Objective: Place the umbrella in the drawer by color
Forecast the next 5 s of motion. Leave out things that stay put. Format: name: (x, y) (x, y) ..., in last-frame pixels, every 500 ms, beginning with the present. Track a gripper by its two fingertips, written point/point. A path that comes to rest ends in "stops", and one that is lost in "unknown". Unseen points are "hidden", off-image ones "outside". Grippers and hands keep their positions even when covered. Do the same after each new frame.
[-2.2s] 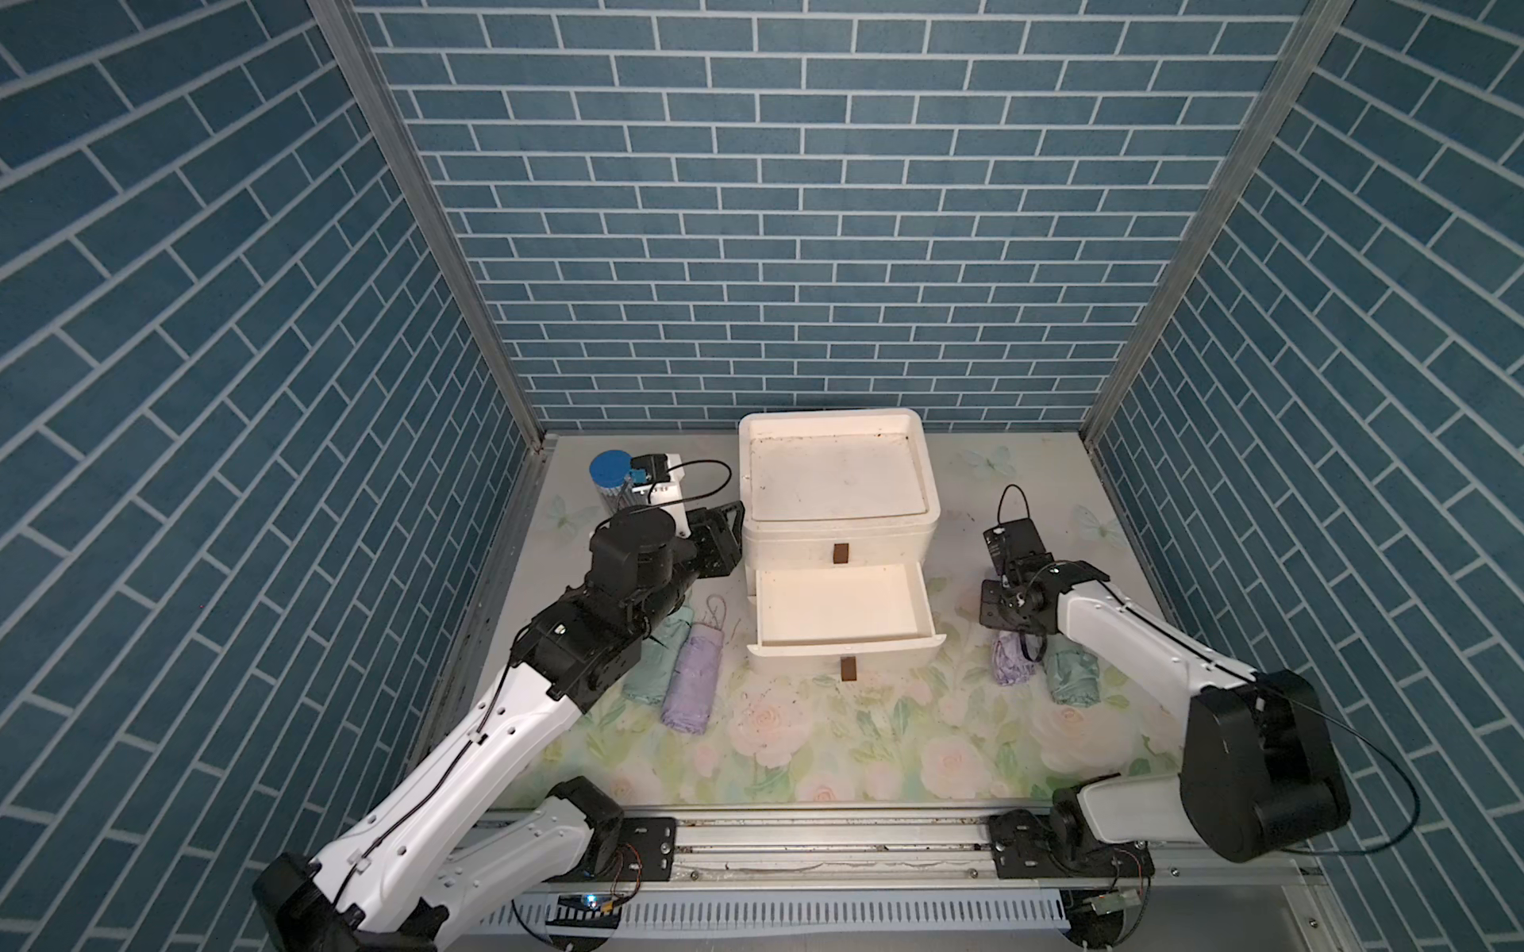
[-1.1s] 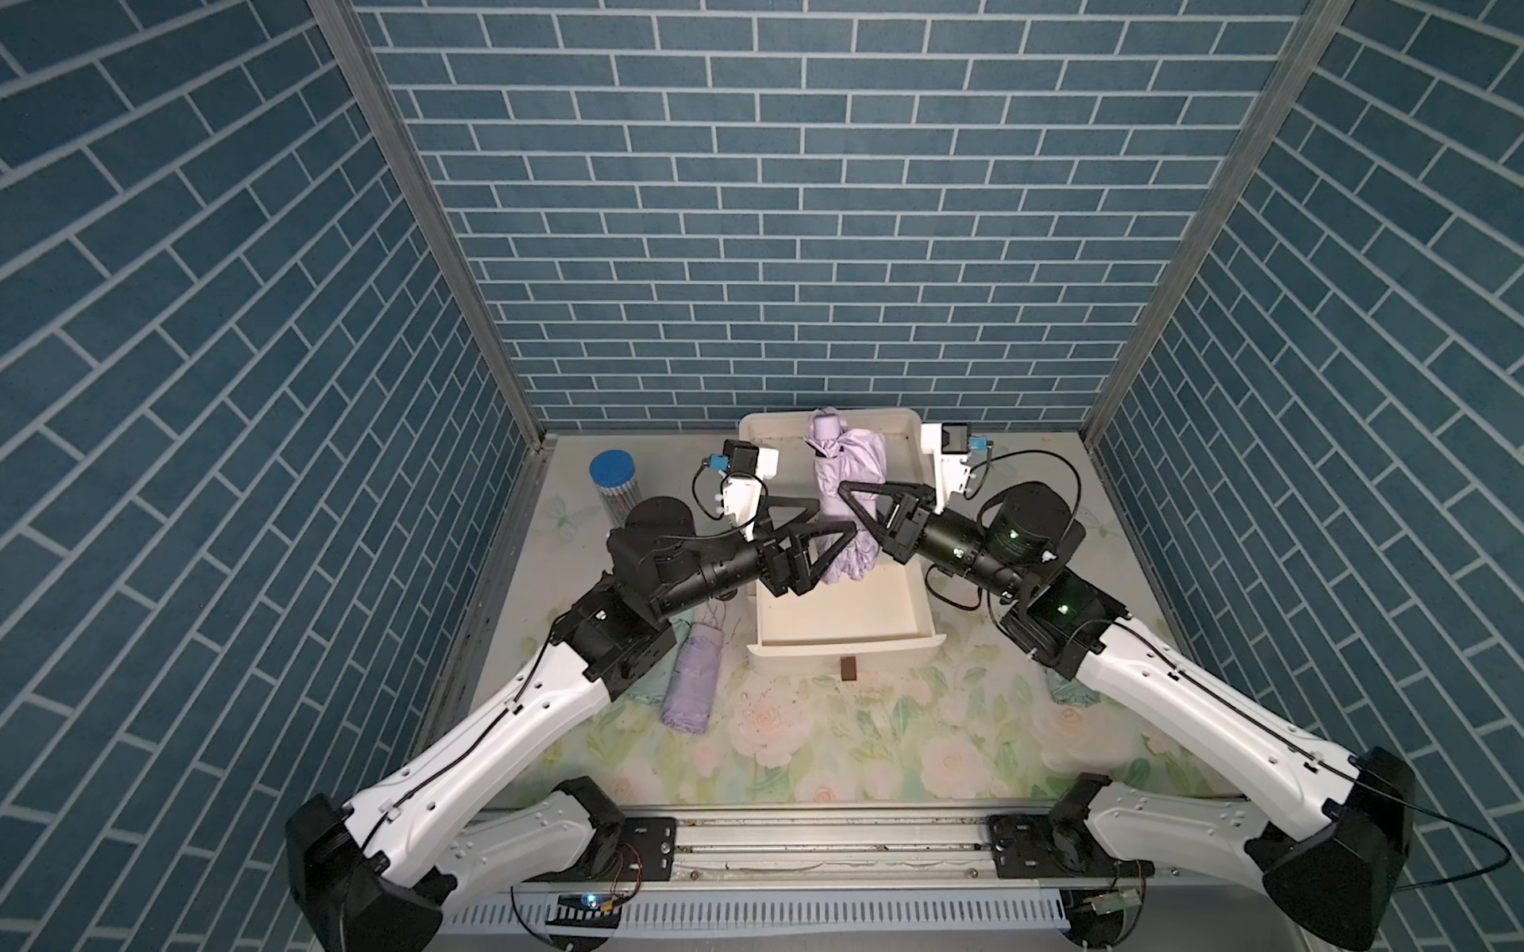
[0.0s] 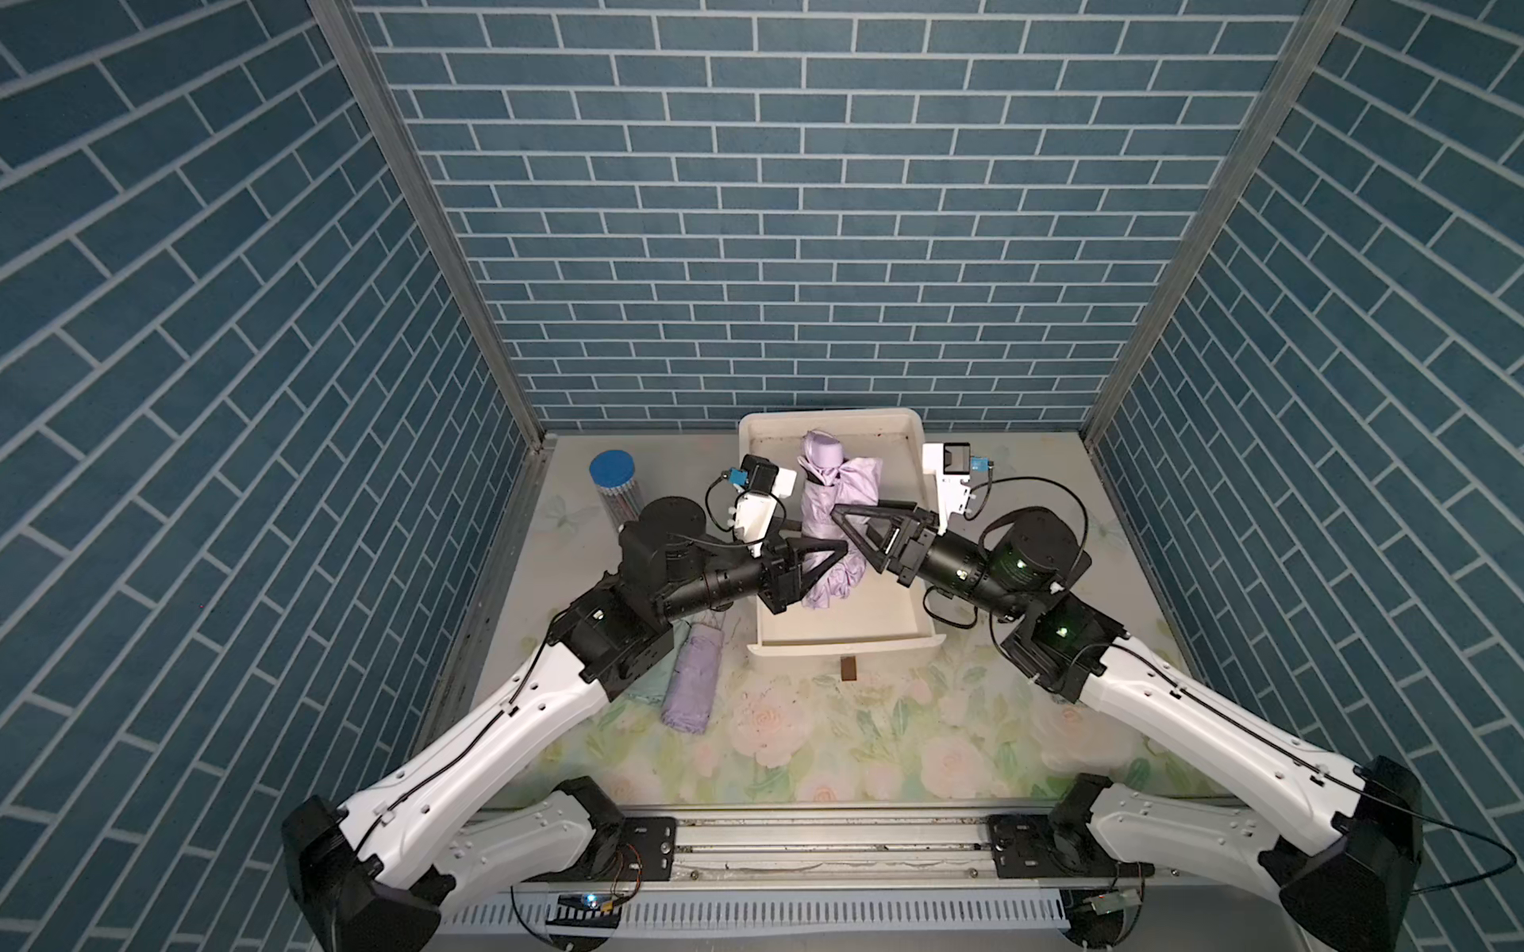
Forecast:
loose purple umbrella: (836, 516) (826, 540) (841, 554) (851, 579) (848, 607) stops
sleeved purple umbrella: (693, 676) (693, 676) (693, 676) (693, 676) (693, 676) (693, 676) (696, 676) (698, 676) (701, 676) (698, 659) (750, 605)
left gripper: (826, 535)/(848, 547) (810, 555)/(831, 569) (817, 569)/(838, 585) (812, 555)/(839, 570) (764, 524)/(799, 531) (701, 559)/(737, 560) (687, 620)/(728, 625) (684, 654)/(729, 663) (686, 673)/(723, 681) (685, 658)/(715, 667) (723, 601)/(748, 612)
right gripper: (831, 509)/(857, 502) (848, 486)/(881, 478) (860, 515)/(884, 504) (869, 549)/(889, 537) (869, 577)/(890, 570) (866, 583)/(887, 578) (857, 570)/(885, 567) (860, 569)/(891, 566) (864, 574)/(894, 571) (851, 574)/(884, 570) (844, 560)/(879, 551)

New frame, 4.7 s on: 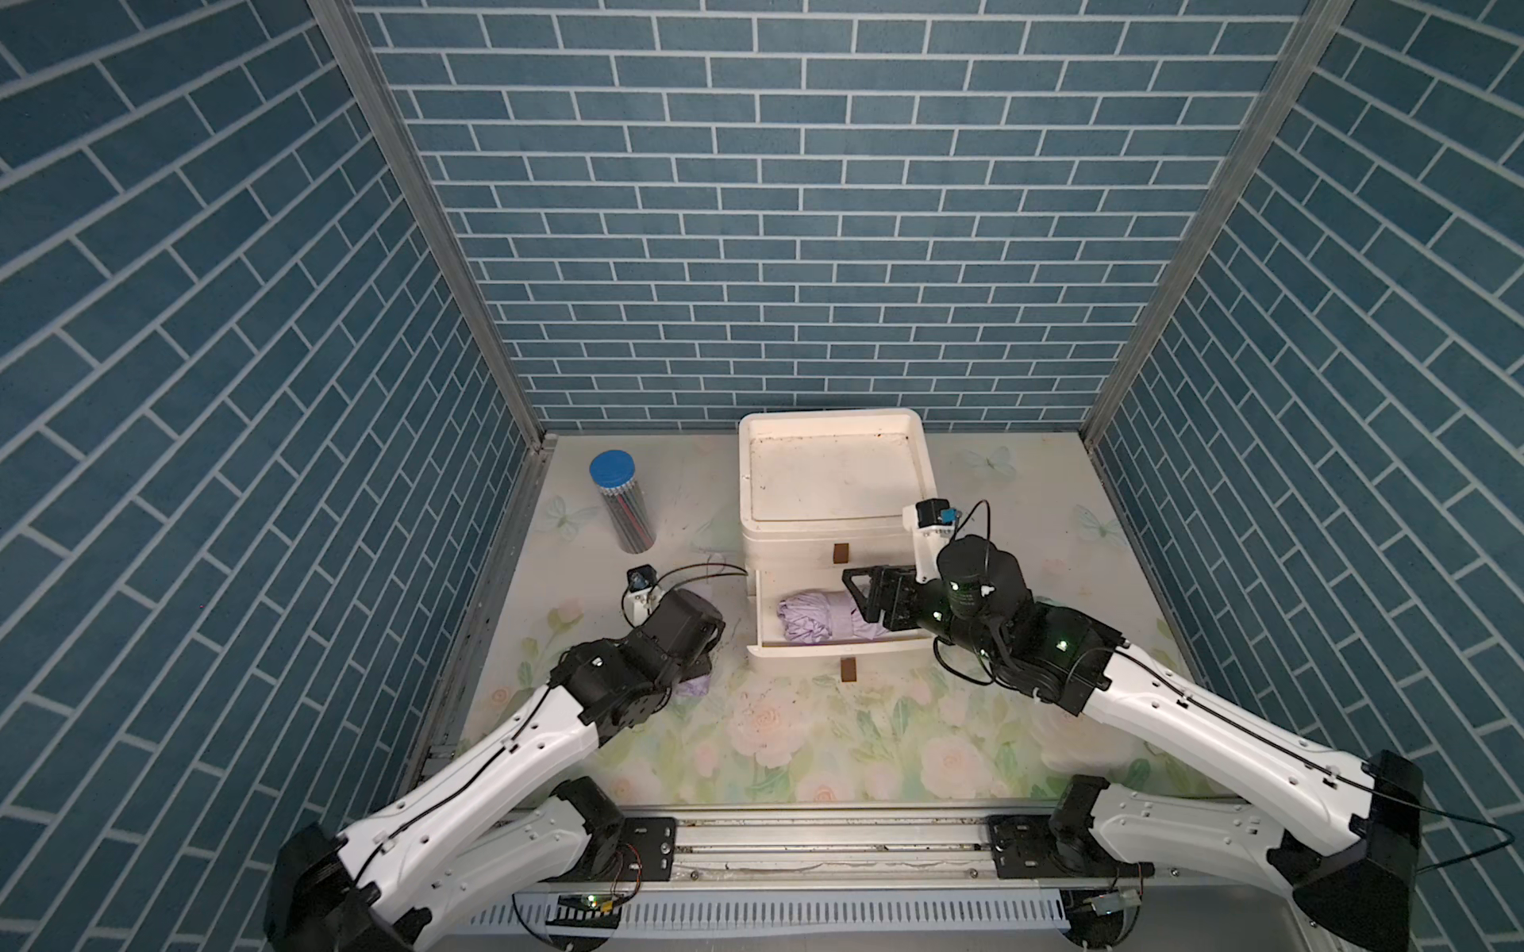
sleeved purple umbrella: (695, 647) (787, 576) (820, 580) (839, 603) (850, 612) (852, 607) (851, 603) (841, 616) (836, 624) stops
left gripper: (683, 645)/(712, 654) (749, 572)/(772, 583) (780, 566)/(802, 578) (803, 578)/(825, 589) (774, 528)/(810, 538) (756, 515)/(792, 520) (741, 516)/(777, 520) (735, 518)/(772, 518) (739, 521)/(775, 523) (730, 509)/(766, 509) (727, 489)/(758, 492)
right gripper: (843, 574)/(879, 569) (845, 552)/(879, 539) (855, 554)/(885, 541) (866, 561)/(892, 551) (886, 581)/(907, 576) (886, 585)/(907, 583) (872, 579)/(896, 580) (852, 599)/(879, 597) (846, 600)/(877, 600) (835, 625)/(868, 623) (835, 674)/(865, 672)

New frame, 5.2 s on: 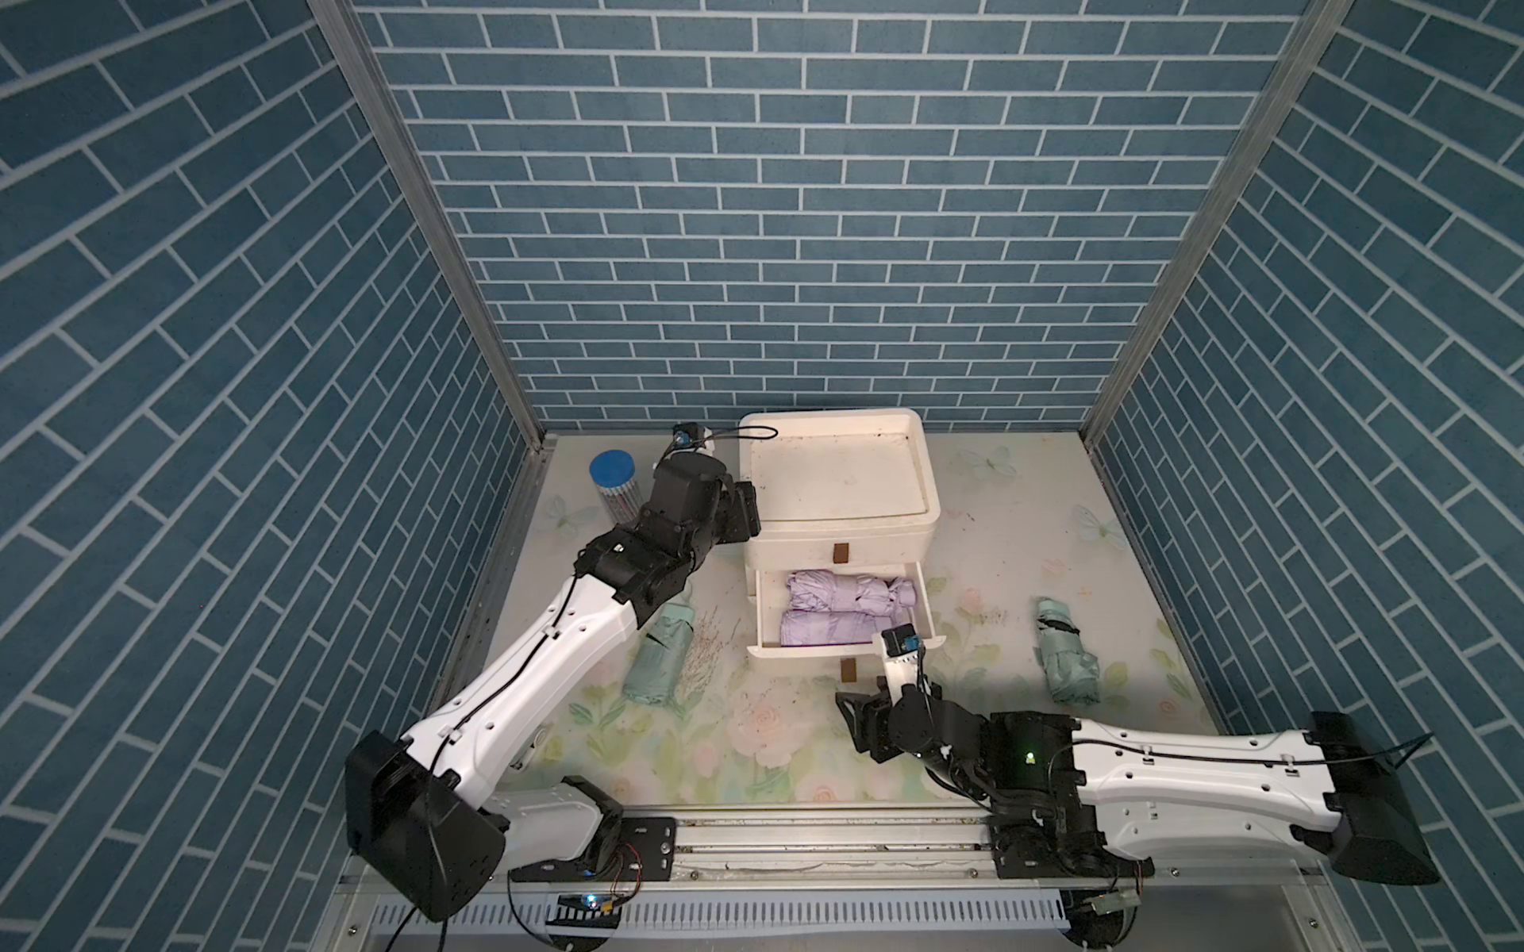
white middle drawer: (843, 616) (843, 616) (841, 610) (839, 604) (838, 590) (836, 565) (837, 553) stops
right gripper: (836, 695)/(864, 693) (831, 704)/(855, 700) (832, 684)/(854, 679) (833, 664)/(853, 658) (829, 638)/(849, 631) (817, 602)/(841, 597) (820, 591)/(845, 586) (833, 597)/(856, 590) (845, 602)/(867, 595) (839, 610)/(860, 603) (833, 618)/(854, 611)

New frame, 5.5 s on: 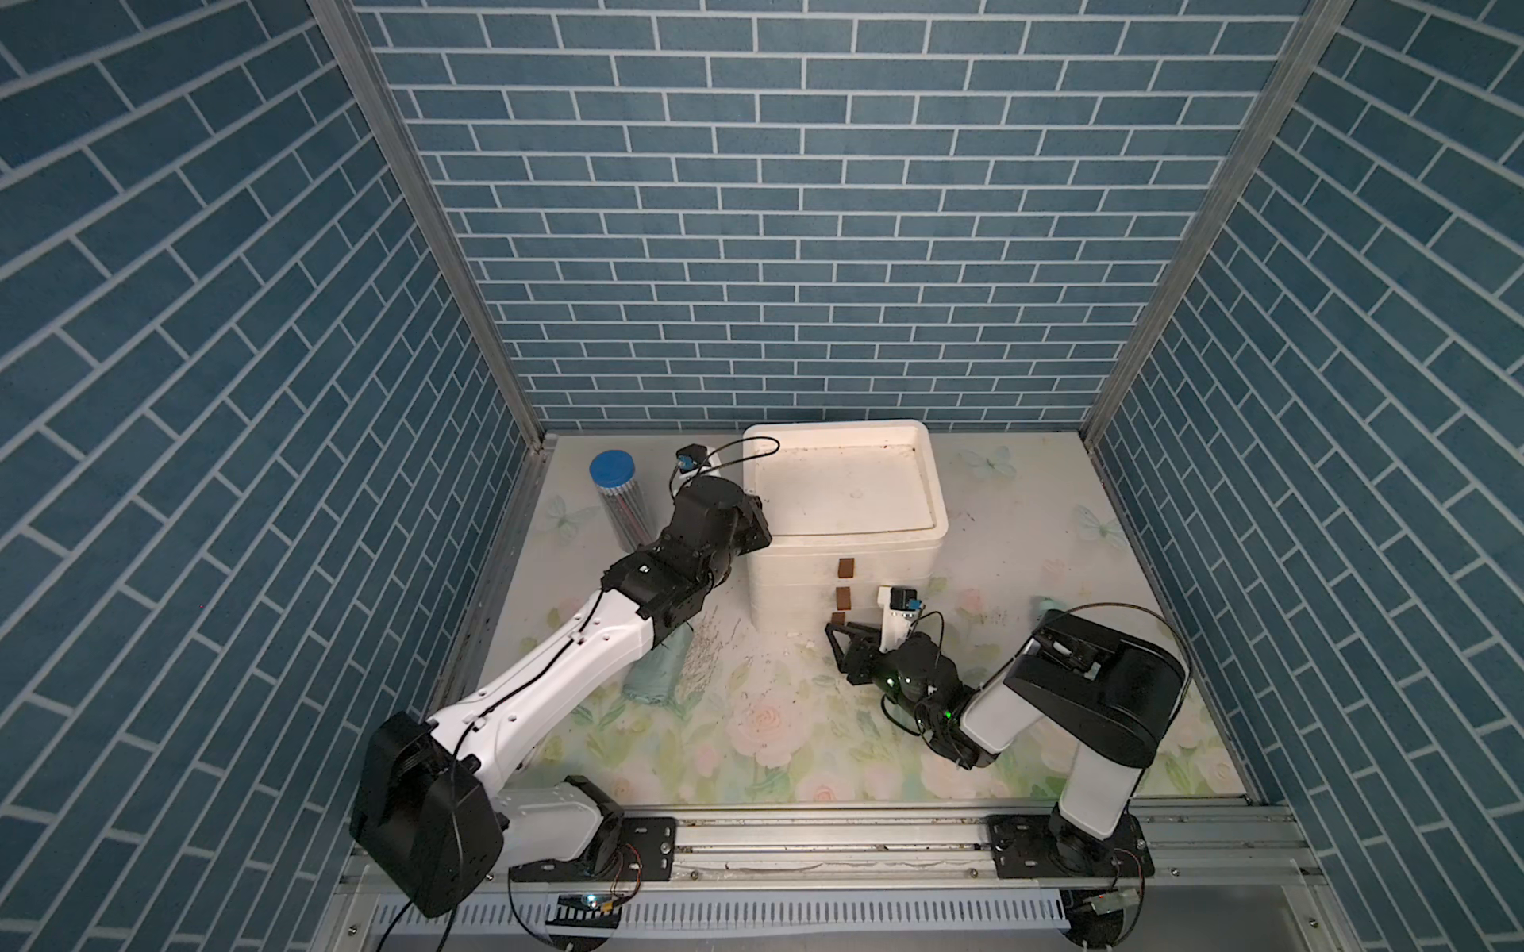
white bottom drawer: (838, 578) (838, 577) (838, 576) (838, 576) (838, 575) (838, 574) (836, 572) (839, 594) (841, 627) (843, 645) (843, 645)
right gripper: (826, 626)/(848, 619) (830, 625)/(848, 619) (833, 624)/(848, 619) (829, 636)/(851, 631) (826, 634)/(851, 630) (824, 619)/(848, 617) (827, 617)/(843, 613) (836, 641)/(847, 638) (840, 685)/(852, 680) (836, 709)/(850, 702) (834, 714)/(859, 707)

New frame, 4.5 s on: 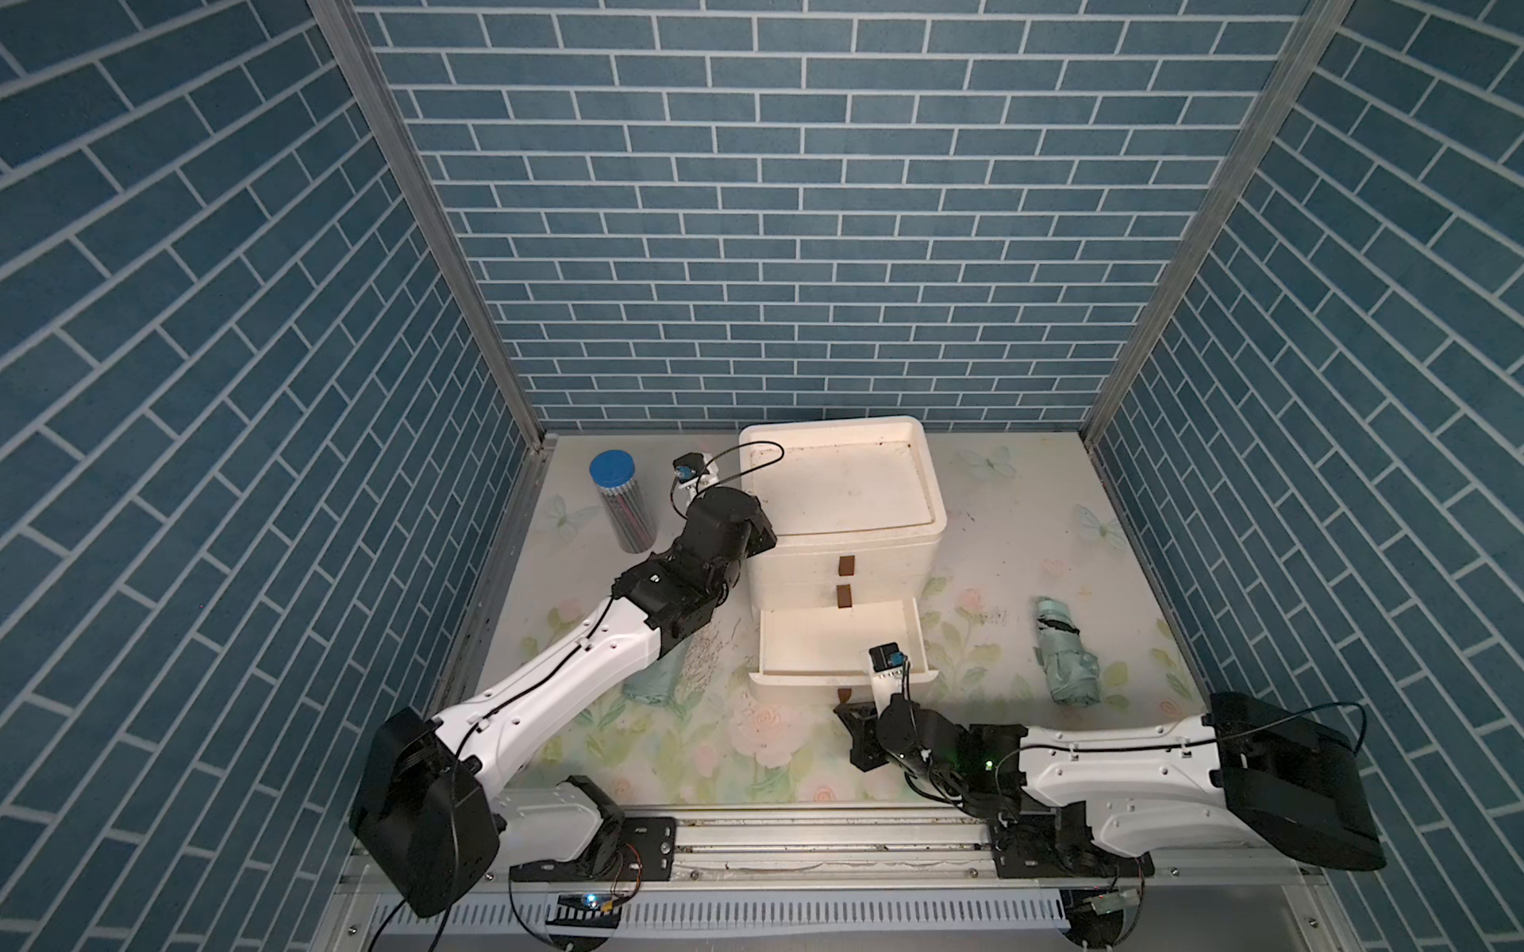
green umbrella with black stripes: (1067, 652) (1067, 652) (1067, 652) (1067, 652) (1059, 649) (1008, 614) (907, 533) (855, 543) (833, 546) (840, 566) (852, 607)
left gripper: (743, 505)/(769, 516) (743, 505)/(769, 516) (729, 497)/(759, 500) (714, 495)/(750, 489) (724, 523)/(760, 523) (745, 531)/(781, 535) (794, 545)/(829, 568) (813, 559)/(841, 576) (817, 565)/(840, 576) (825, 577)/(845, 591) (835, 607)/(852, 625)
right gripper: (836, 709)/(850, 702) (834, 714)/(859, 707) (911, 672)/(941, 667) (1010, 625)/(1043, 624) (1026, 644)/(1065, 648) (992, 611)/(1021, 612) (907, 538)/(926, 533) (857, 549)/(878, 542) (865, 540)/(892, 538) (926, 544)/(947, 567) (953, 585)/(962, 634)

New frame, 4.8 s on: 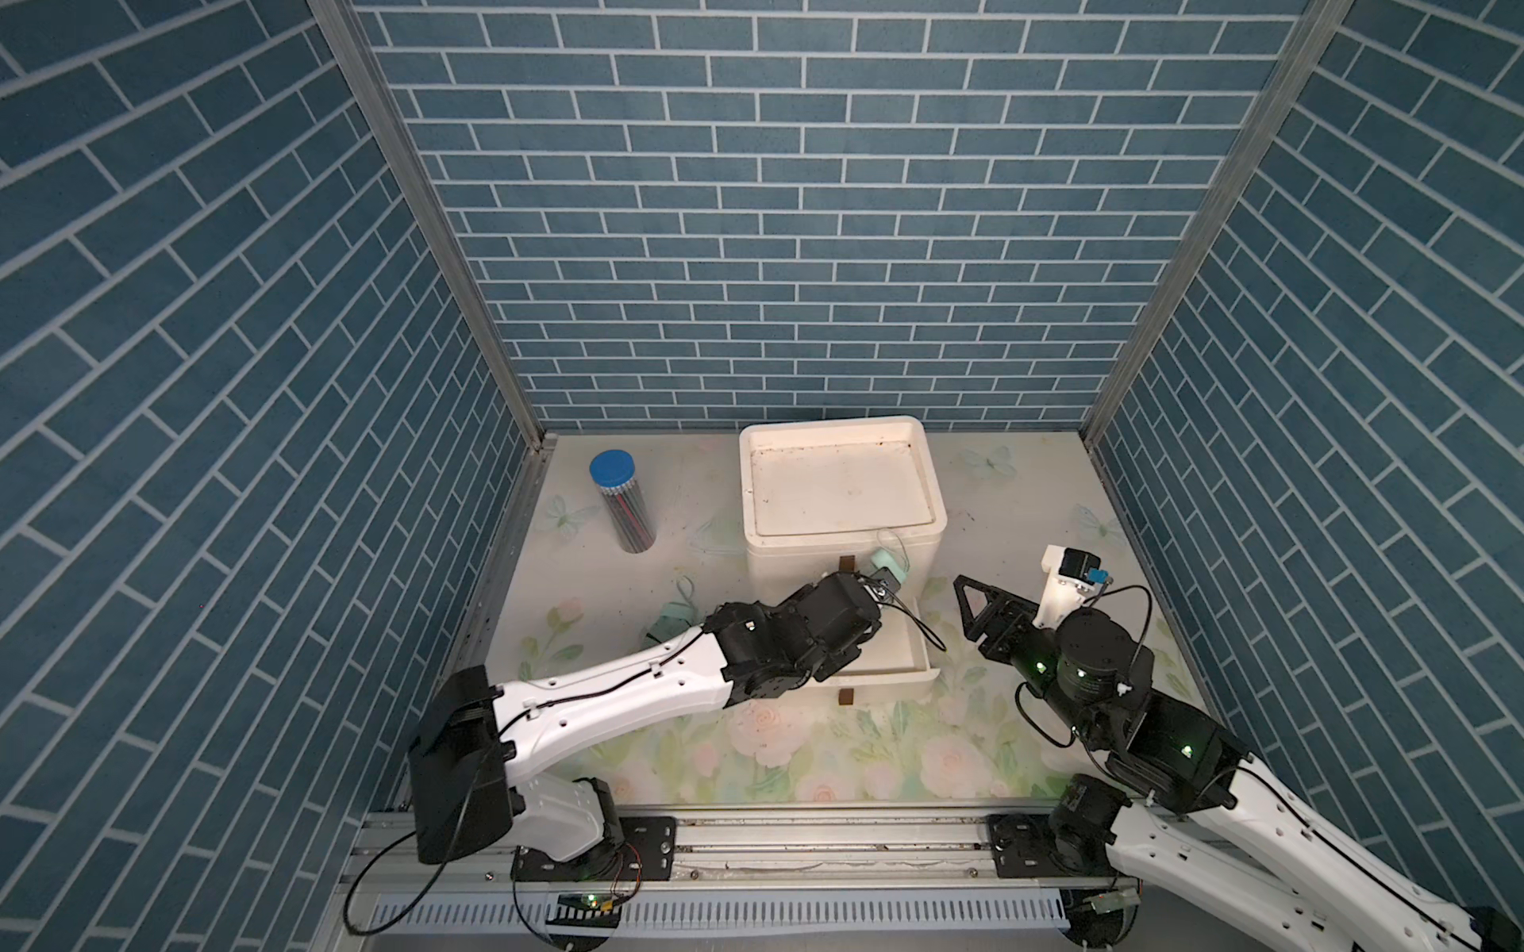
green umbrella with black stripes: (857, 595) (843, 626) (839, 628) stops
sleeved green umbrella: (660, 652) (660, 652) (660, 652) (660, 652) (660, 652) (660, 652) (668, 653) (681, 654) (678, 635) (695, 580) (761, 585)
left gripper: (841, 597)/(860, 614) (826, 621)/(841, 640) (774, 618)/(799, 638) (691, 615)/(725, 628) (644, 620)/(684, 628) (651, 635)/(691, 644) (660, 651)/(699, 661) (671, 657)/(704, 666) (669, 636)/(699, 646) (679, 573)/(707, 584) (728, 571)/(749, 585)
right gripper: (957, 578)/(964, 626) (948, 595)/(960, 645) (930, 599)/(947, 648) (908, 603)/(930, 649) (893, 607)/(917, 652) (887, 613)/(911, 658) (880, 614)/(904, 659) (876, 613)/(902, 658) (864, 608)/(891, 652) (832, 601)/(863, 624) (827, 592)/(860, 578)

